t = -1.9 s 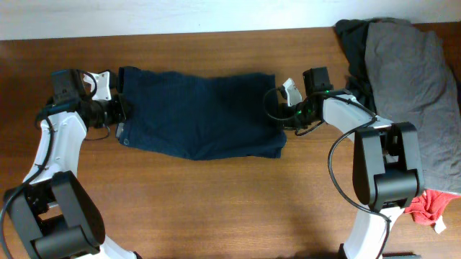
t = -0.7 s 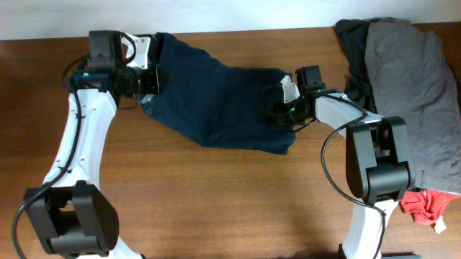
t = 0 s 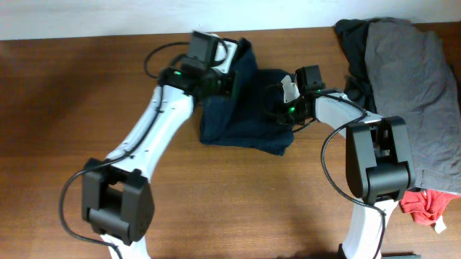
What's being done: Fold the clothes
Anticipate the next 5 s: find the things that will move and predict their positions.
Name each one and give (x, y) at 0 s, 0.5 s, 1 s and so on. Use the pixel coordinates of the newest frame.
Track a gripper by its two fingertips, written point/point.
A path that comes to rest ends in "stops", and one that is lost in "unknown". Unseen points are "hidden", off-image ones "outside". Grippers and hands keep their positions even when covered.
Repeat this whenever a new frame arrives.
navy blue shorts: (245, 105) (250, 108) (253, 109) (255, 109) (255, 109) (255, 109) (244, 110) (220, 114) (213, 115) stops
robot's left gripper: (235, 80)/(237, 80) (245, 84)/(247, 85) (252, 82)/(276, 91) (237, 60)/(269, 69) (177, 45)/(212, 47) (183, 67)/(215, 71) (179, 68)/(211, 74) (138, 67)/(171, 67) (150, 68)/(181, 70) (212, 116)/(212, 116) (208, 131)/(208, 131)
robot's right gripper: (269, 119)/(269, 119) (289, 89)/(289, 89) (350, 52)/(351, 53) (346, 65)/(346, 65) (291, 96)/(303, 102) (287, 111)/(307, 118) (288, 122)/(296, 124) (252, 137)/(252, 137) (265, 86)/(285, 86) (318, 71)/(333, 75) (320, 71)/(335, 76)

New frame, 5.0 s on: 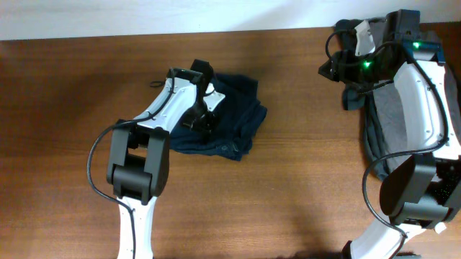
navy blue shorts: (213, 115) (185, 84) (132, 76) (117, 78) (108, 80) (93, 85) (78, 89) (78, 89) (76, 83) stops
robot's left gripper: (208, 132)/(208, 132) (157, 87)/(164, 89) (99, 95)/(111, 93) (94, 100)/(102, 92) (84, 102)/(90, 95) (60, 114)/(73, 95) (65, 104)/(92, 91) (77, 93)/(106, 90) (75, 84)/(104, 81) (73, 78)/(104, 77) (50, 17)/(94, 21)
robot's right gripper: (320, 71)/(335, 76) (322, 72)/(337, 76) (323, 70)/(338, 74) (319, 73)/(335, 77) (317, 75)/(333, 78) (317, 77)/(333, 80) (317, 75)/(334, 79) (317, 75)/(334, 79) (317, 75)/(334, 79) (318, 67)/(335, 70) (342, 11)/(381, 7)

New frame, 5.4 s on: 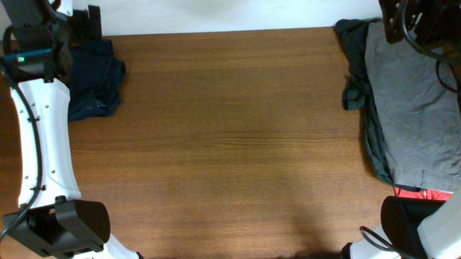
robot's left gripper: (46, 8)/(94, 14) (59, 36)/(104, 41) (60, 37)/(104, 42) (60, 37)/(104, 43) (60, 37)/(104, 42) (60, 37)/(104, 42) (60, 37)/(104, 42) (60, 37)/(104, 42) (63, 44)/(106, 48) (98, 50)/(142, 61) (122, 123)/(162, 134)
robot's right gripper: outside outside (382, 37)/(451, 14) (369, 112)/(416, 114) (337, 146)/(378, 143) (329, 153)/(368, 150) (329, 156)/(368, 154) stops

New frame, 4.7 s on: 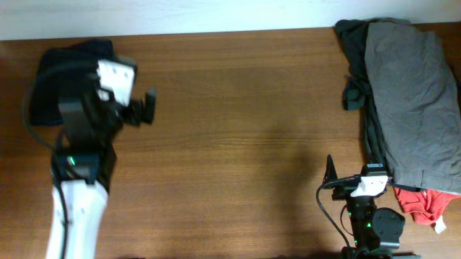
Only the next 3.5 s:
robot's left gripper: (112, 79)/(153, 91) (124, 143)/(164, 153) (127, 159)/(167, 168) stops

